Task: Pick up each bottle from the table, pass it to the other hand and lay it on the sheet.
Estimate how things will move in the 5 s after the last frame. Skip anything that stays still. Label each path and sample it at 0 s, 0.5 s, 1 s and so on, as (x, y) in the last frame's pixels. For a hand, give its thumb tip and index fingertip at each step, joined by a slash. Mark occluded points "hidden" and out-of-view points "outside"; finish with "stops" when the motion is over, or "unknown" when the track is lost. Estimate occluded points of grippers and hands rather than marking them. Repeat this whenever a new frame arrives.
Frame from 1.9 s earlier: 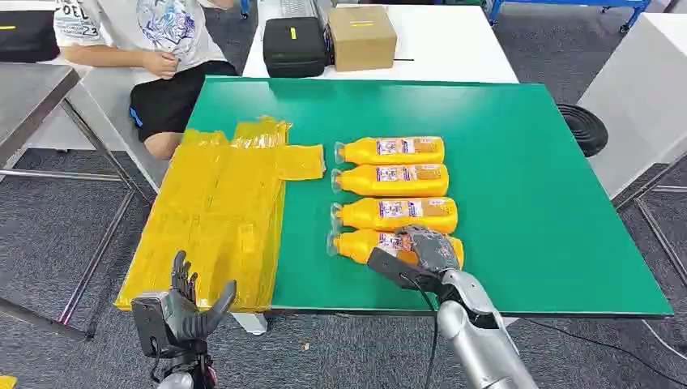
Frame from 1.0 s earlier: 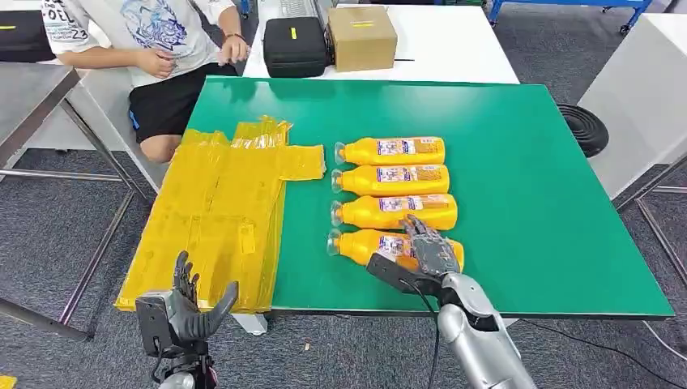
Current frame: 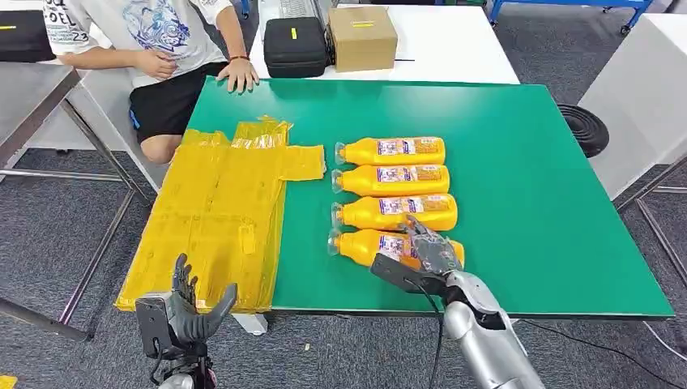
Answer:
orange bottle: (399, 249) (401, 251) (403, 251) (404, 250) (396, 247) (377, 239) (357, 231) (339, 226) (299, 233) (291, 241) (289, 242)
left robot hand: (234, 286)/(182, 256) (232, 287)/(180, 257) (232, 287)/(180, 257) (232, 287)/(181, 257) (233, 287)/(183, 257) (234, 286)/(188, 255) (236, 286)/(192, 254) (263, 283)/(237, 226) (276, 262)/(243, 212) (274, 268)/(267, 202) (287, 271)/(289, 202)
right robot hand: (394, 271)/(400, 225) (401, 273)/(409, 226) (406, 273)/(412, 230) (410, 273)/(414, 233) (406, 272)/(409, 230) (392, 269)/(396, 224) (378, 265)/(383, 217) (357, 260)/(364, 210) (318, 267)/(322, 217) (312, 273)/(314, 225) (310, 276)/(313, 227)
human hand on the right: (218, 78)/(230, 90) (219, 77)/(231, 90) (226, 40)/(240, 43) (241, 16)/(254, 13) (254, 15)/(267, 10) (252, 13)/(265, 8) (249, 12)/(262, 6) (250, 12)/(263, 6) (251, 12)/(265, 6) (249, 11)/(260, 7) (248, 10)/(258, 7)

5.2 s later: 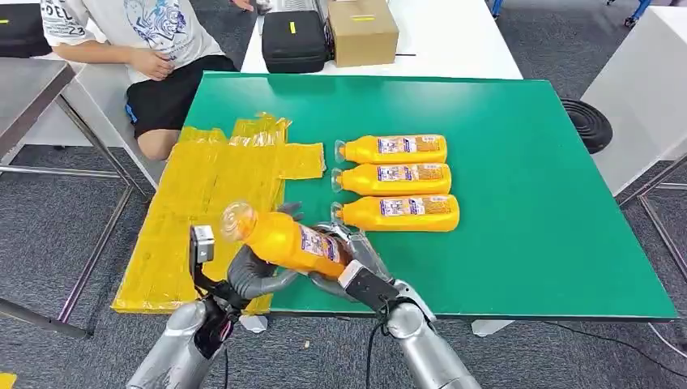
orange bottle: (290, 241) (277, 242) (265, 237) (263, 237) (263, 237) (263, 239) (260, 232) (239, 218) (196, 190) (161, 173) (153, 205)
left robot hand: (296, 272)/(297, 204) (299, 270)/(294, 205) (273, 253)/(265, 191) (268, 250)/(259, 190) (270, 249)/(261, 207) (272, 249)/(262, 208) (272, 241)/(253, 199) (261, 226)/(223, 188) (217, 206)/(198, 170) (170, 200)/(196, 162) (163, 235)/(192, 199)
right robot hand: (311, 275)/(315, 227) (302, 278)/(302, 226) (291, 271)/(290, 222) (289, 271)/(288, 224) (289, 271)/(288, 224) (289, 271)/(290, 224) (294, 281)/(299, 220) (306, 282)/(308, 217) (334, 271)/(328, 212) (362, 264)/(352, 207) (375, 262)/(364, 205)
human hand on the right: (248, 10)/(258, 6) (248, 10)/(258, 6) (248, 10)/(258, 6) (250, 11)/(263, 6) (248, 10)/(262, 5) (248, 10)/(262, 5) (248, 10)/(262, 5) (248, 10)/(262, 5) (247, 12)/(263, 7) (242, 13)/(260, 9) (226, 22)/(238, 23)

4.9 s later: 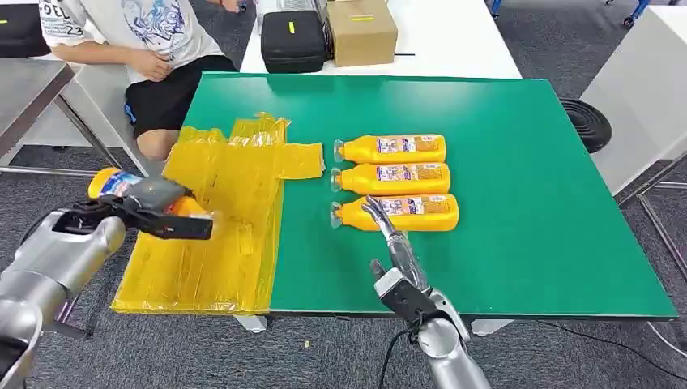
orange bottle: (150, 199) (163, 228) (177, 224) (188, 222) (194, 224) (196, 225) (201, 231) (202, 246) (199, 248) (193, 250) (194, 250)
left robot hand: (161, 228)/(190, 193) (172, 262)/(200, 221) (186, 259)/(211, 216) (196, 257)/(221, 215) (201, 263)/(230, 222) (204, 266)/(234, 225) (208, 268)/(242, 227) (211, 272)/(253, 227) (205, 272)/(248, 228) (196, 272)/(241, 230) (199, 270)/(243, 228)
right robot hand: (374, 262)/(363, 205) (379, 262)/(368, 205) (380, 265)/(370, 209) (361, 274)/(369, 210) (345, 280)/(366, 211) stops
human hand on the left: (170, 58)/(170, 70) (169, 58)/(170, 70) (171, 57)/(172, 69) (171, 57)/(172, 68) (171, 58)/(172, 69) (172, 60)/(172, 72) (176, 64)/(175, 76) (180, 78)/(180, 90) (175, 113)/(170, 128) (174, 128)/(168, 144) (174, 128)/(169, 144)
human hand on the right: (230, 10)/(242, 11) (209, 70)/(225, 74) (210, 71)/(225, 75) (210, 71)/(225, 75) (210, 72)/(225, 76) (210, 73)/(225, 77) outside outside outside outside outside

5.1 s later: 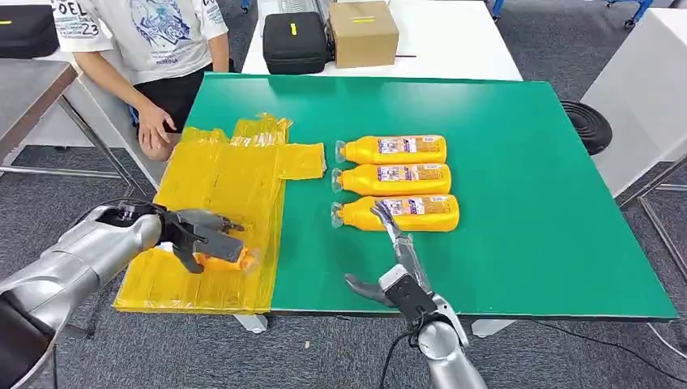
orange bottle: (194, 249) (194, 243) (209, 188) (223, 132) (235, 88) (237, 89) (243, 98) (242, 98) (241, 102) (239, 106) (238, 107)
left robot hand: (200, 270)/(244, 228) (200, 243)/(243, 193) (211, 245)/(246, 191) (223, 247)/(249, 188) (237, 255)/(255, 191) (260, 280)/(264, 213) (265, 276)/(266, 208) (271, 271)/(271, 203) stops
right robot hand: (346, 276)/(371, 208) (350, 282)/(377, 214) (373, 272)/(394, 213) (395, 263)/(411, 212) (424, 248)/(435, 205) (464, 213)/(473, 182) (444, 205)/(451, 171) (417, 229)/(411, 177) (418, 243)/(410, 190) (422, 243)/(412, 200) (424, 242)/(413, 204)
human hand on the left: (174, 128)/(169, 144) (165, 126)/(155, 146) (182, 107)/(173, 125) (198, 89)/(191, 105) (212, 77)/(205, 90) (216, 90)/(206, 102) (223, 101)/(212, 112) (219, 111)/(209, 120) (211, 113)/(202, 121) (189, 129)/(183, 139) (161, 155)/(156, 166)
human hand on the right: outside outside outside outside (215, 49)/(224, 58) (216, 70)/(227, 76) (222, 81)/(235, 82) (220, 76)/(230, 79) (212, 84)/(223, 88) stops

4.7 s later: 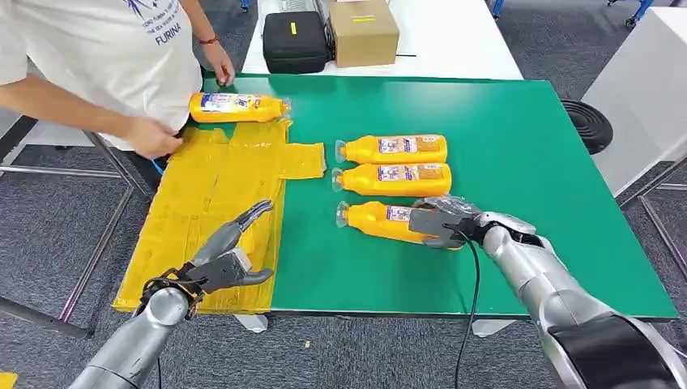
orange bottle: (403, 224) (403, 225) (394, 208) (363, 210) (333, 211) (306, 213) (294, 221) (282, 228) (273, 232) stops
orange bottle: (393, 179) (393, 179) (393, 179) (394, 181) (396, 183) (399, 190) (411, 223) (421, 252) (418, 244) stops
orange bottle: (392, 150) (392, 150) (392, 150) (392, 150) (392, 150) (393, 155) (400, 180) (406, 203) (401, 196) (406, 197) (408, 198)
left robot hand: (272, 273)/(272, 206) (272, 271)/(272, 205) (266, 269)/(260, 202) (272, 264)/(263, 207) (277, 259)/(266, 211) (282, 255)/(270, 212) (287, 249)/(280, 200) (290, 243)/(289, 187) (278, 233)/(269, 175) (278, 232)/(265, 188) (280, 227)/(263, 186)
right robot hand: (424, 242)/(413, 203) (424, 243)/(413, 204) (419, 232)/(413, 192) (388, 239)/(386, 196) (357, 246)/(360, 200) (329, 253)/(336, 205) (317, 261)/(322, 212) (304, 268)/(310, 219) (298, 274)/(304, 228) (297, 275)/(301, 229) (294, 280)/(308, 218)
human hand on the left: (179, 136)/(174, 148) (148, 167)/(144, 178) (153, 169)/(148, 181) (226, 171)/(221, 185) (298, 173)/(294, 190) (354, 181)/(353, 197) (346, 208)/(355, 216) (338, 235)/(359, 235) (305, 174)/(317, 187) (187, 112)/(191, 123) (150, 108)/(154, 118)
human hand on the right: (219, 82)/(228, 85) (208, 78)/(217, 83) (208, 78)/(217, 83) (244, 85)/(257, 89) (279, 91)/(298, 95) (312, 107)/(336, 110) (337, 160)/(365, 159) (361, 208)/(392, 205) (358, 209)/(385, 211) (358, 198)/(388, 202) outside

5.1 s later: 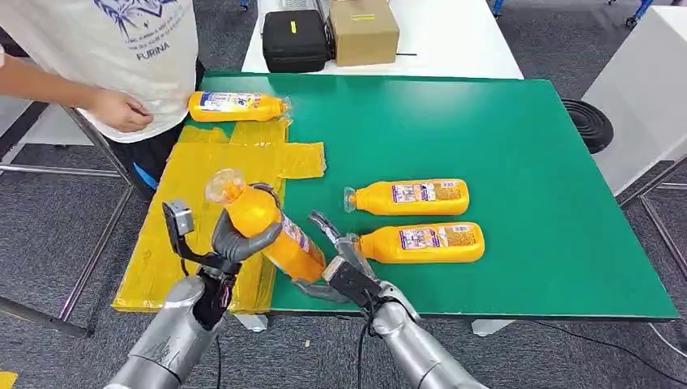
orange bottle: (269, 230) (229, 178) (209, 202) (190, 225) (189, 228) (192, 226) (190, 228) (187, 233) stops
left robot hand: (280, 226)/(263, 185) (257, 193)/(209, 157) (230, 224)/(219, 186) (204, 255)/(228, 216) (202, 261)/(238, 220) (204, 261)/(246, 217) (201, 263)/(245, 217) (192, 268)/(238, 222) (187, 271)/(235, 223) (192, 273)/(240, 219) (198, 274)/(246, 216)
right robot hand: (293, 282)/(310, 215) (327, 268)/(327, 208) (359, 256)/(354, 194) (391, 244)/(380, 180) (401, 239)/(391, 178) (405, 237)/(395, 179) (409, 239)/(399, 179) (412, 238)/(402, 179) (410, 237)/(400, 179) (408, 236)/(397, 180) (405, 236)/(395, 181)
human hand on the left: (147, 110)/(151, 119) (153, 82)/(157, 91) (139, 76)/(143, 86) (125, 70)/(129, 81) (117, 72)/(122, 83) (113, 74)/(119, 86) (118, 74)/(123, 86) (130, 75)/(133, 86) (139, 91)/(141, 105) (143, 131)/(139, 148) (146, 170)/(138, 192)
human hand on the right: outside outside outside (169, 14)/(175, 23) (169, 25)/(176, 32) (169, 34)/(177, 41) (168, 36)/(176, 43) (169, 38)/(178, 46) (172, 39)/(180, 47) (169, 41)/(177, 48) (167, 43)/(174, 49)

